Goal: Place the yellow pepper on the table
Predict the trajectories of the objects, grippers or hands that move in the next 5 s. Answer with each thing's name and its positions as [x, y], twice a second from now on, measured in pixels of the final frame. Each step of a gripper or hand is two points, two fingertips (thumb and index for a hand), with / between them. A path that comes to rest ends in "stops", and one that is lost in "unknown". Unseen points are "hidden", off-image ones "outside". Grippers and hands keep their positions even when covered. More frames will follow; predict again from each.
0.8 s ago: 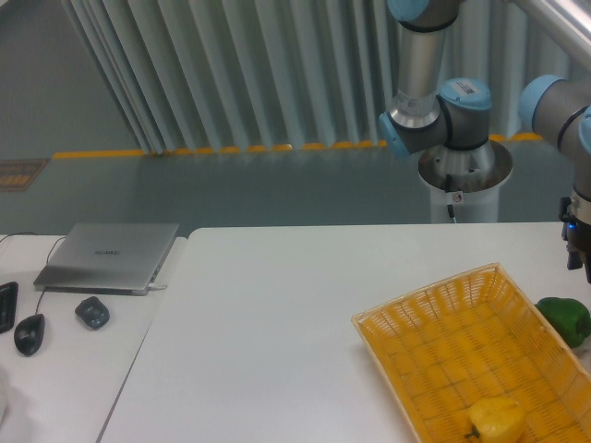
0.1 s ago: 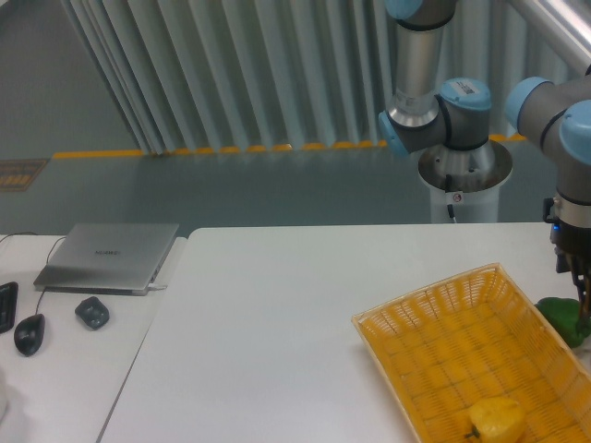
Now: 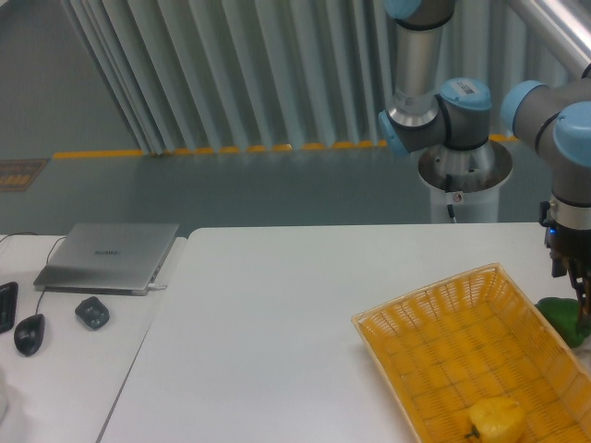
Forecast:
yellow bell pepper: [497, 421] [497, 421] [497, 421] [497, 421] [497, 421] [497, 421] [497, 421] [497, 421] [495, 418] [493, 412] [490, 407]
human hand: outside outside outside [5, 317]/[16, 307] outside outside outside outside outside outside [2, 327]/[18, 320]
gripper: [580, 317]/[557, 276] [568, 340]/[522, 311] [523, 384]/[483, 349] [513, 400]/[474, 363] [508, 408]/[467, 372] [509, 412]/[468, 376] [511, 419]/[468, 383] [513, 428]/[470, 392] [513, 439]/[470, 403] outside/[467, 409] [501, 425]/[481, 408]

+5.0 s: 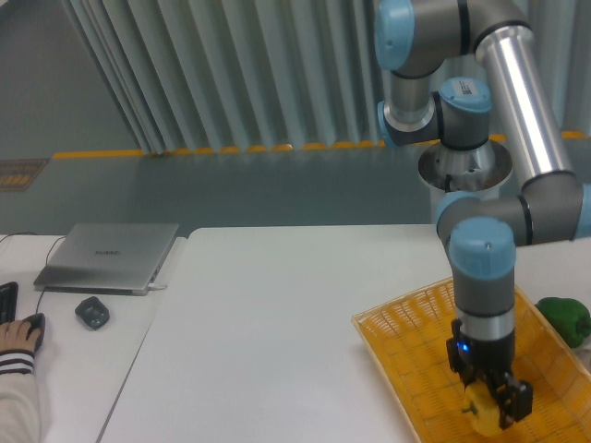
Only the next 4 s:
human hand: [2, 327]/[18, 320] [5, 324]/[22, 317] [8, 321]/[26, 314] [11, 321]/[29, 313] [12, 321]/[30, 314] [12, 321]/[30, 314] [12, 321]/[30, 314] outside outside
gripper: [501, 425]/[481, 408] [553, 360]/[531, 345] outside outside outside outside outside outside/[587, 265] outside

